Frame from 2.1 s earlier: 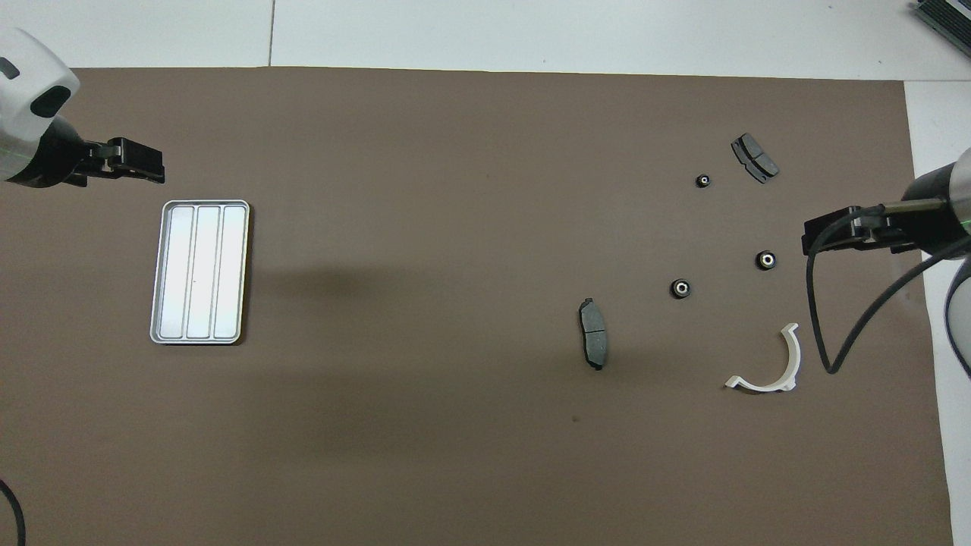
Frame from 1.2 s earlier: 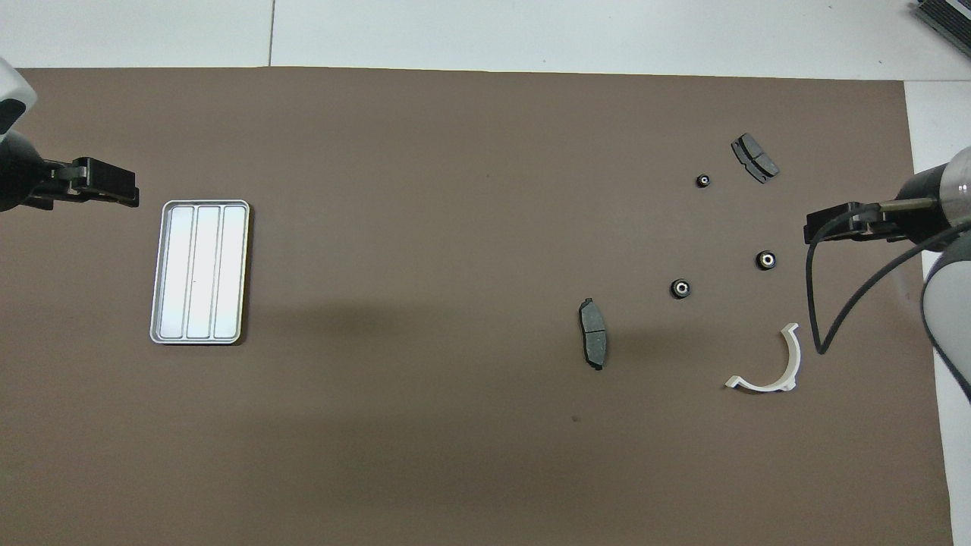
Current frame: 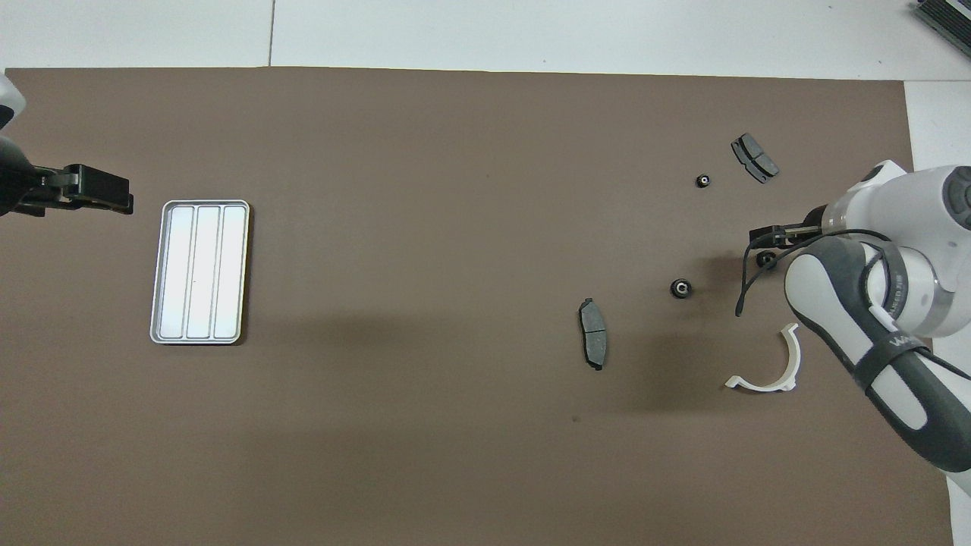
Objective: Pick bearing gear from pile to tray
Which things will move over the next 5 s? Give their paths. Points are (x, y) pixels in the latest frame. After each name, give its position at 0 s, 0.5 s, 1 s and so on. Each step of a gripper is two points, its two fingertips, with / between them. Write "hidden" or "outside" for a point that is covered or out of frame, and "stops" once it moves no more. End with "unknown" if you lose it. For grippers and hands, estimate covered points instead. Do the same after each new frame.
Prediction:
black bearing gear: (766, 261) (766, 261) (766, 261) (762, 241) (742, 237) (645, 237) hidden hidden hidden (469, 297) (469, 297)
robot's left gripper: (121, 202)/(36, 204) (121, 202)/(36, 205) (121, 203)/(36, 205) (120, 203)/(36, 205) (121, 202)/(37, 205) (119, 190)/(34, 192) (114, 190)/(29, 193) (128, 201)/(45, 203) (183, 195)/(105, 202) (322, 190)/(255, 203) (424, 227)/(362, 233)
robot's right gripper: (807, 241)/(755, 243) (790, 252)/(746, 254) (774, 256)/(756, 257) (770, 237)/(750, 239) (663, 231)/(642, 231) (563, 243)/(542, 241) (502, 258)/(482, 256) (484, 283)/(465, 281) (504, 279)/(461, 274) (602, 263)/(545, 256) (692, 277)/(636, 275)

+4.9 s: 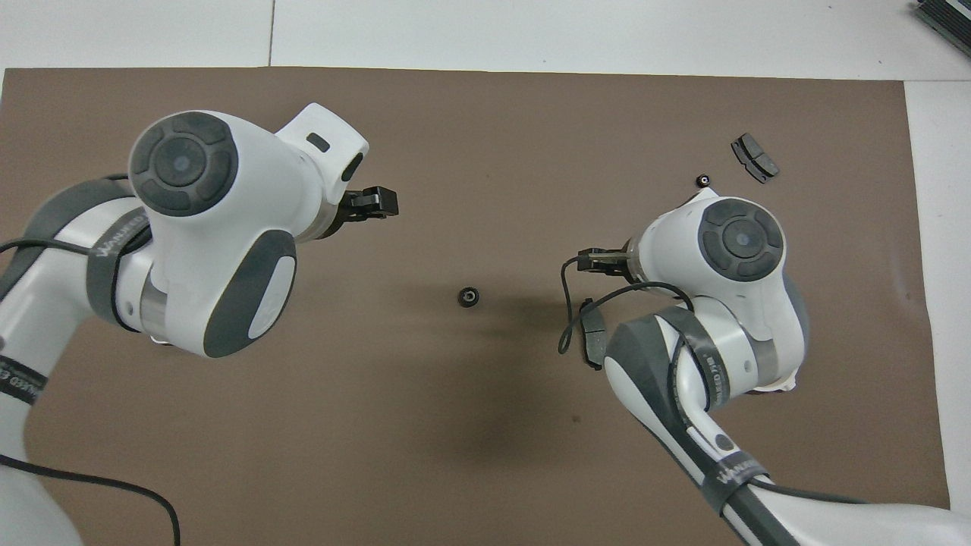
black bearing gear: (469, 297) (469, 297) hidden hidden hidden hidden (376, 217) (315, 236) (204, 272) (189, 282) hidden
black bearing gear: hidden (681, 288) (681, 288) (681, 286) (681, 265) (680, 228) (607, 236) hidden hidden (470, 300) (470, 300)
robot's left gripper: (413, 224)/(351, 229) (470, 251)/(414, 256) (485, 284)/(433, 286) (485, 286)/(445, 288) (481, 288)/(451, 289) (476, 286)/(456, 286) (368, 204)/(347, 209) (226, 213)/(204, 215) (191, 262)/(171, 262) (206, 260)/(164, 259) (325, 232)/(273, 237)
robot's right gripper: (684, 277)/(628, 275) (723, 284)/(672, 283) (709, 288)/(669, 287) (692, 282)/(671, 281) (690, 251)/(670, 250) (679, 216)/(658, 215) (590, 234)/(569, 231) (506, 270)/(485, 267) (484, 293)/(461, 291) (528, 262)/(474, 254) (652, 198)/(596, 189)

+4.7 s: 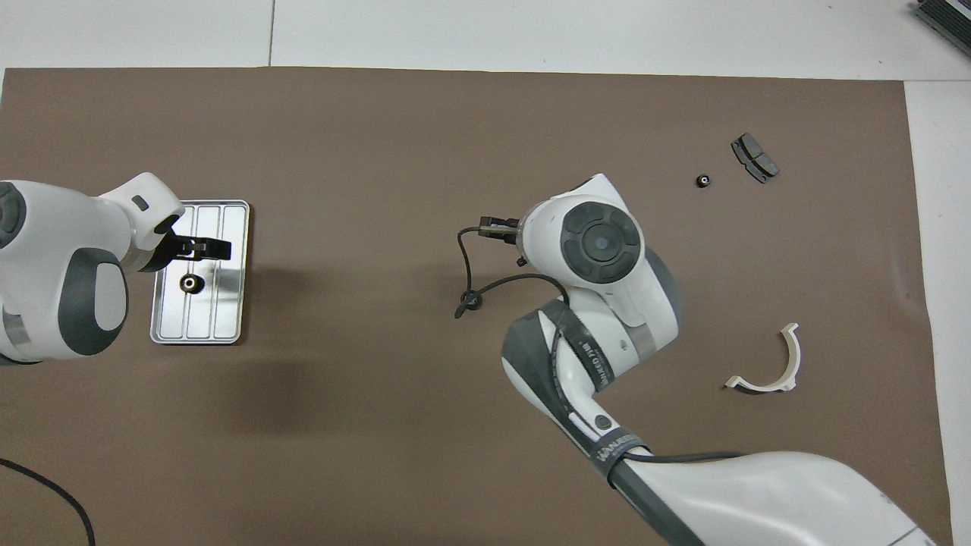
black bearing gear: (470, 300) (470, 300) (470, 300) hidden hidden hidden hidden (252, 219) (198, 280) (218, 299) hidden
robot's left gripper: (225, 245)/(172, 245) (373, 245)/(323, 251) (469, 281)/(427, 281) (485, 283)/(449, 280) (487, 296)/(455, 292) (480, 300)/(460, 297) (428, 249)/(408, 249) (251, 211)/(229, 215) (207, 278)/(186, 278) (226, 290)/(190, 291) (279, 247)/(223, 252)
robot's right gripper: (562, 236)/(507, 226) (695, 188)/(639, 182) (756, 190)/(706, 185) (726, 186)/(691, 182) (713, 176)/(701, 175) (697, 152)/(684, 151) (619, 176)/(605, 173) (523, 230)/(509, 228) (489, 277)/(476, 276) (508, 276)/(469, 271) (631, 214)/(573, 204)

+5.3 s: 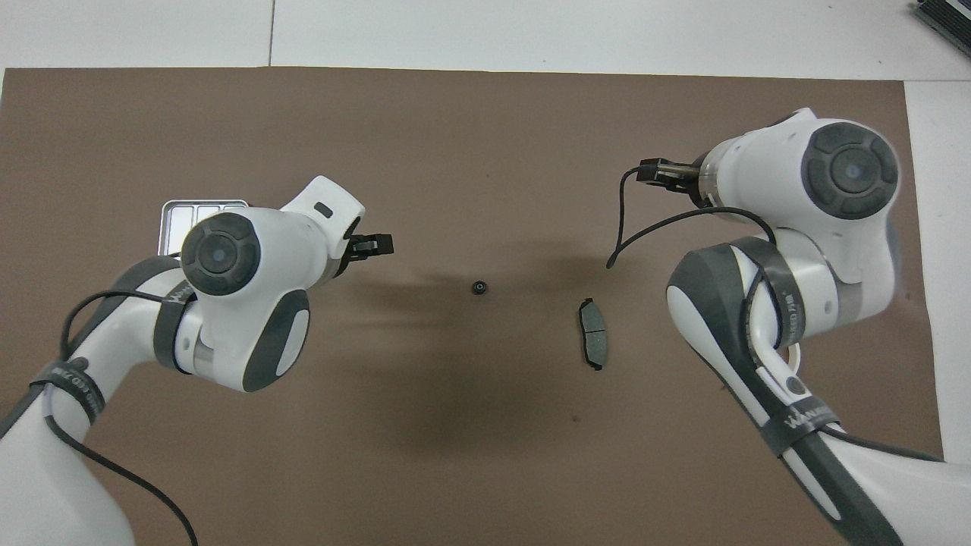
small black bearing gear: (479, 287) (479, 287) hidden hidden hidden hidden (220, 213) (210, 243) (220, 252) stops
robot's left gripper: (374, 242)/(321, 249) (481, 248)/(437, 254) (496, 264)/(462, 267) (494, 281)/(468, 282) (484, 283)/(471, 284) (356, 198)/(342, 201) (212, 217)/(196, 218) (212, 240)/(198, 240) (222, 231)/(180, 233) (164, 210)/(111, 212) (135, 215)/(62, 215)
robot's right gripper: (710, 192)/(650, 179) (810, 195)/(741, 180) (873, 207)/(795, 195) (839, 245)/(763, 237) (829, 247)/(756, 242) (833, 247)/(759, 241) (833, 247)/(759, 241) (833, 247)/(759, 241) (833, 247)/(759, 241) (834, 248)/(760, 242) (863, 239)/(786, 229)

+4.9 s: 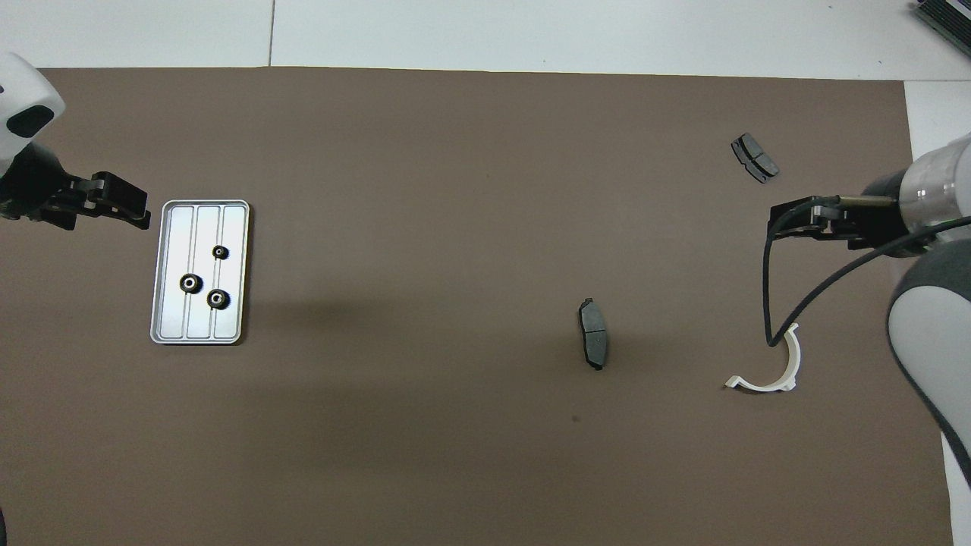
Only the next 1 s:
robot's left gripper: (138, 217)/(66, 218) (159, 214)/(83, 211) (160, 207)/(78, 206)

